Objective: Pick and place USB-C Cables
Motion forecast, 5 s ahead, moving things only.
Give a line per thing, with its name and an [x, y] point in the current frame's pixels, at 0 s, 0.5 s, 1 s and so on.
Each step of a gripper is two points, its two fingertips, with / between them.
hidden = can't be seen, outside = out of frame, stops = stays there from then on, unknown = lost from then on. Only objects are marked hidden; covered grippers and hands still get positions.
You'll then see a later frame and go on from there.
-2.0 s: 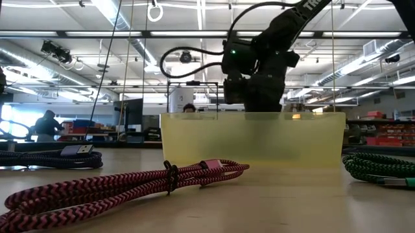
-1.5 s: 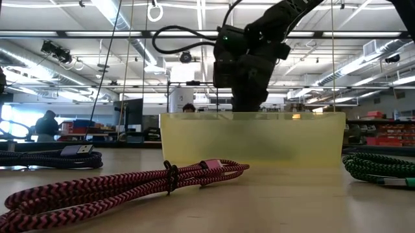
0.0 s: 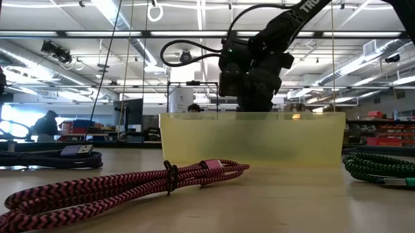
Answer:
robot's right gripper: [239, 139]/[239, 140] [238, 139]/[238, 139] [238, 141]/[238, 142] [245, 156]/[245, 156] [242, 155]/[241, 157] [235, 112]/[234, 116] [306, 94]/[304, 97] [348, 118]/[342, 121] [329, 129]/[324, 133] [334, 143]/[329, 146] [337, 148]/[331, 151]

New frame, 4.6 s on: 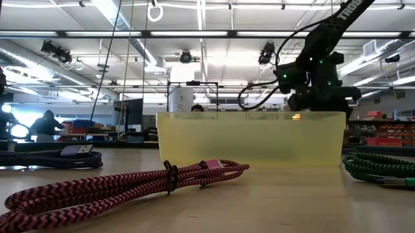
dark coiled USB cable: hidden hidden hidden hidden hidden hidden [293, 72] [270, 70] hidden hidden hidden
robot's right gripper: [336, 145]/[330, 148] [338, 147]/[331, 150] [334, 145]/[326, 145] [330, 156]/[322, 156] [321, 156]/[320, 155] [311, 129]/[311, 129] [262, 57]/[262, 58] [230, 66]/[230, 67] [212, 111]/[212, 111] [210, 122]/[210, 122] [217, 133]/[217, 134]

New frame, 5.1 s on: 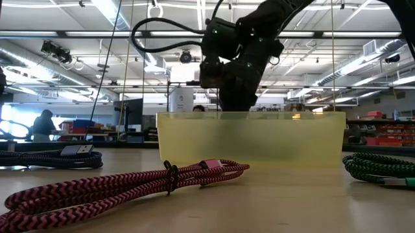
robot's right gripper: [220, 137]/[220, 137] [217, 138]/[217, 139] [209, 135]/[209, 135] [204, 131]/[204, 132] [210, 136]/[210, 136] [211, 138]/[211, 139] [208, 134]/[208, 136] [193, 109]/[194, 114] [222, 92]/[225, 94] [253, 107]/[257, 109] [289, 91]/[290, 94]

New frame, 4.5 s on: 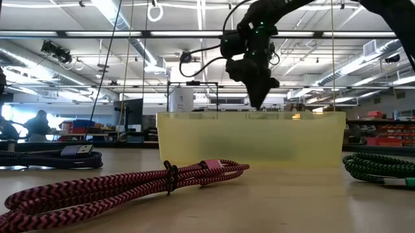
green braided USB cable: [396, 172] [396, 172] [396, 172] [396, 172] [396, 172] [398, 172] [401, 174] [405, 175] [385, 112] [360, 32] [313, 51]
robot's right gripper: [253, 107]/[257, 109] [289, 91]/[290, 94] [332, 42]/[333, 46] outside outside outside outside outside outside [382, 36]/[381, 39] [305, 52]/[305, 53]

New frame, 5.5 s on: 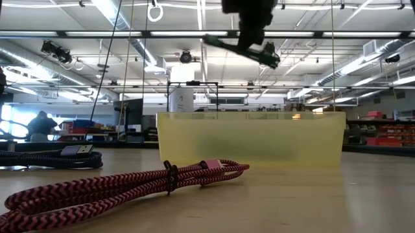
robot's left gripper: outside outside outside outside outside outside outside [106, 26]/[106, 26] [60, 93]/[60, 92] [27, 104]/[9, 92] [19, 129]/outside
robot's right gripper: [240, 50]/[240, 51] [233, 112]/[232, 112] [234, 138]/[234, 138] [249, 154]/[249, 155] [248, 154]/[248, 154] [242, 137]/[240, 139] [241, 83]/[241, 85] [265, 26]/[267, 30] [277, 7]/[279, 11] [272, 13]/[275, 17] [272, 13]/[274, 18]

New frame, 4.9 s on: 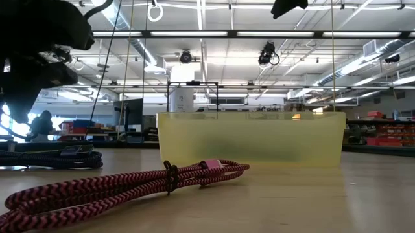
purple braided USB cable: [39, 159] [39, 159] [85, 117] [131, 75] [172, 59] [206, 81] hidden hidden hidden hidden hidden
robot's left gripper: [21, 121]/outside [23, 161]/outside [36, 168]/[34, 168] [100, 82]/[99, 81] [184, 55]/[184, 55] [204, 85]/[204, 85] [235, 96]/[235, 95] [241, 117]/[241, 116] [246, 137]/[246, 136] [246, 139]/[246, 139] [245, 151]/[245, 151]

